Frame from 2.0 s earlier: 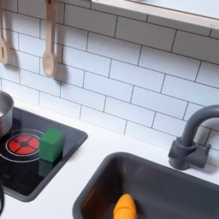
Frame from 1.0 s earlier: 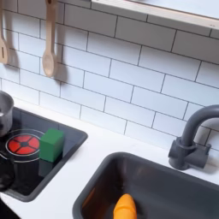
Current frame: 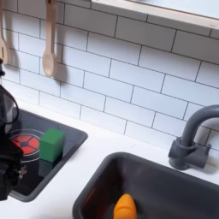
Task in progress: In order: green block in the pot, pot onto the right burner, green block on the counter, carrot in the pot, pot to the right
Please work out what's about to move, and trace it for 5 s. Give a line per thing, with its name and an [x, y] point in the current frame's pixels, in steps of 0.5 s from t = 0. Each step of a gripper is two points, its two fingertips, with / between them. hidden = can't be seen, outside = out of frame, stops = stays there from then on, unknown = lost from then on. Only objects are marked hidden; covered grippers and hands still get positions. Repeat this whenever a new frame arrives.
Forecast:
green block: [52, 145] [52, 145] [52, 145] [52, 145] [52, 145] [52, 145] [52, 145] [52, 145] [52, 145] [51, 144] [51, 135]
black robot gripper: [0, 183]/[3, 199] [0, 163]/[17, 177] [0, 146]/[31, 156] [4, 134]/[43, 143] [18, 133]/[54, 144] [23, 138]/[57, 149] [28, 143]/[61, 153] [32, 149]/[61, 157] [35, 155]/[59, 162] [36, 156]/[57, 162] [37, 146]/[58, 152]

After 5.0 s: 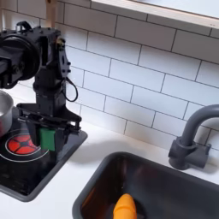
green block: [51, 135] [45, 124] [21, 109] [5, 101] hidden hidden hidden hidden hidden hidden hidden
silver metal pot: [4, 114] [4, 114] [4, 114] [4, 114] [4, 114] [4, 114] [4, 114] [4, 114] [4, 114] [5, 119] [5, 125]
black robot gripper: [37, 146]/[58, 152] [31, 135]/[54, 141] [8, 121]/[31, 126] [1, 111]/[14, 115] [0, 106]/[3, 109] outside outside outside outside outside [0, 132]/[0, 133]

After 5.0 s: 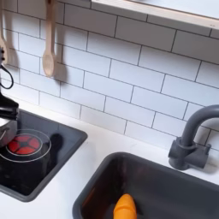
silver metal pot: [5, 125] [10, 129] [15, 133] [16, 135] stops
black robot gripper: [0, 132]/[0, 133] [3, 138]/[6, 139] [6, 143]/[11, 145] [9, 139]/[28, 143] [14, 127]/[52, 136] [14, 127]/[53, 136] [16, 131]/[55, 138] [7, 117]/[45, 121] [1, 108]/[36, 111] [0, 113]/[30, 115] [0, 121]/[24, 124]

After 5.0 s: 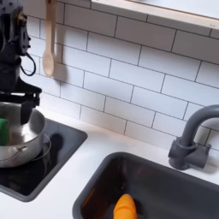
black robot gripper: [0, 121]/[24, 124] [0, 120]/[15, 122] [0, 120]/[14, 124] [0, 124]/[15, 128] [0, 132]/[15, 135] [0, 133]/[12, 136] [0, 134]/[11, 138] [0, 133]/[13, 137] [0, 132]/[16, 136] [0, 132]/[18, 135] [0, 133]/[17, 136]

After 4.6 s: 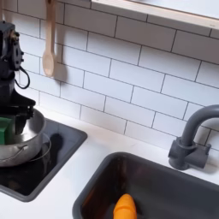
green block: [3, 132] [3, 132] [4, 132] [6, 133] [15, 124] [29, 110] [53, 115] [79, 128] [81, 139] [79, 148] [66, 161]
black robot gripper: [0, 131]/[18, 134] [0, 134]/[16, 137] [0, 136]/[16, 138] [0, 137]/[19, 139] [3, 126]/[26, 128] [16, 111]/[39, 115] [40, 115]/[63, 119] [66, 127]/[89, 133] [69, 137]/[92, 144] [67, 146]/[89, 153] [59, 148]/[88, 158]

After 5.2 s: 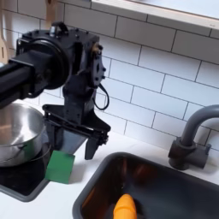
black robot gripper: [55, 148]/[88, 159] [58, 152]/[91, 165] [66, 168]/[103, 187] [82, 184]/[121, 201] [94, 194]/[134, 208] [100, 195]/[141, 205] [102, 199]/[142, 208] [104, 205]/[142, 211] [105, 210]/[141, 216] [113, 212]/[145, 217] [116, 211]/[144, 217]

